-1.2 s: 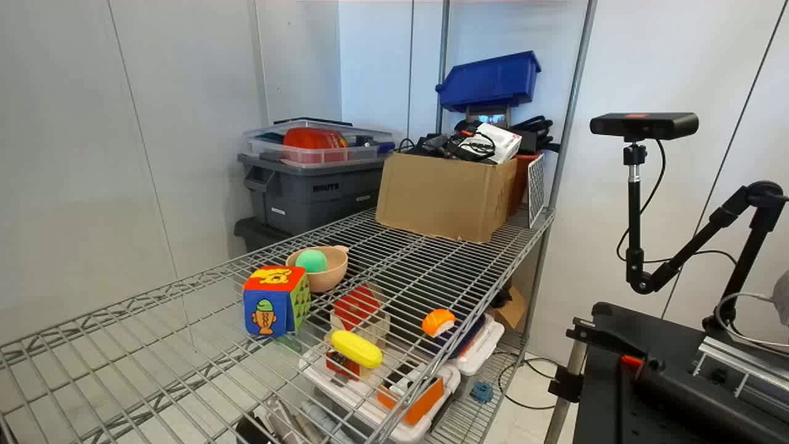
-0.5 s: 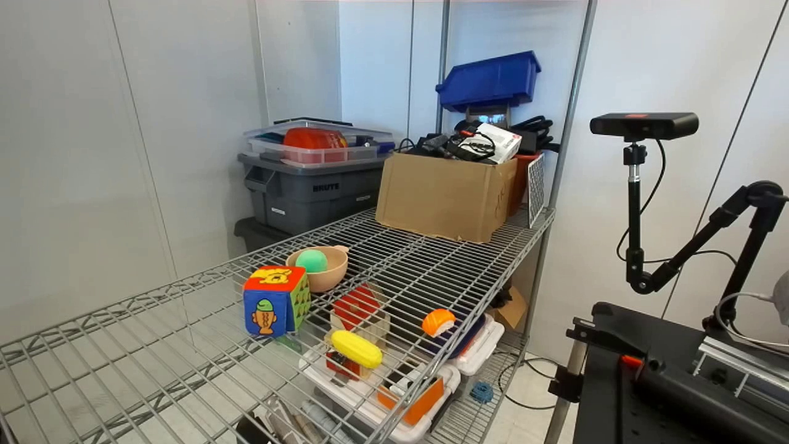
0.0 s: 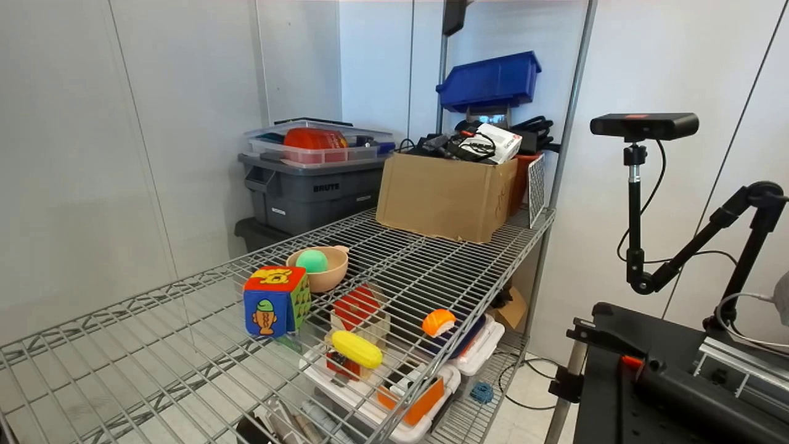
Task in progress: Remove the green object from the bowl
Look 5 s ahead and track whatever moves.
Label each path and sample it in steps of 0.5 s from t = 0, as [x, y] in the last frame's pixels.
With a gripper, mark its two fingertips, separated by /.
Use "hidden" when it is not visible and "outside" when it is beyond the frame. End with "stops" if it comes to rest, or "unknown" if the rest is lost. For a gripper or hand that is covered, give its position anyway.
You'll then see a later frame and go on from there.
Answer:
gripper: [451, 30]/outside [377, 105]/[308, 80] [323, 148]/[263, 127] [317, 190]/[274, 174] [344, 218]/[314, 207] [353, 232]/[331, 226] [349, 234]/[334, 229] [348, 244]/[343, 235] [351, 252]/[346, 237] [330, 254]/[326, 237] [316, 259]/[312, 241]

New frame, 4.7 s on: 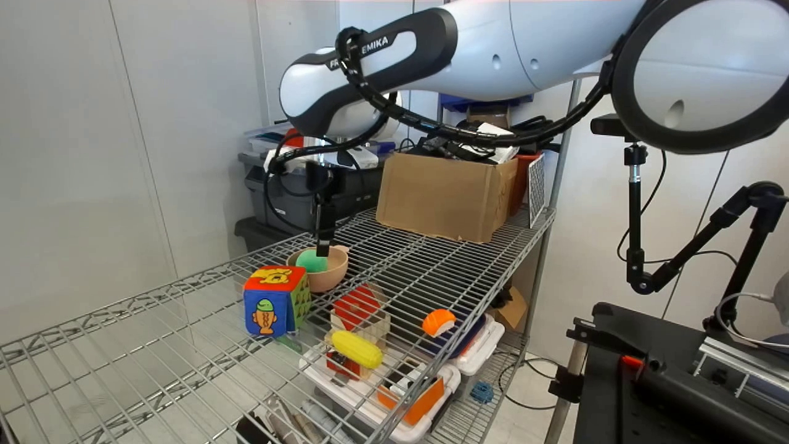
green ball: [312, 266] [312, 266] [312, 266] [313, 269] [316, 270] [306, 271] [271, 266] [266, 247] [315, 235] [355, 240] [384, 250]
peach bowl: [318, 268] [318, 268] [318, 268] [317, 271] [317, 274] [310, 278] [292, 281] stops
colorful fabric cube: [276, 300] [276, 300] [276, 300] [275, 302] [273, 306] [267, 312] [256, 319] stops
gripper: [323, 255]/[319, 238] [316, 260]/[312, 243] [320, 268]/[317, 250] [321, 270]/[321, 257] [327, 269]/[328, 265] [322, 269]/[322, 267] [281, 262]/[282, 261] [278, 246]/[278, 245] [329, 229]/[329, 229] [379, 238]/[378, 238] [394, 238]/[393, 238]

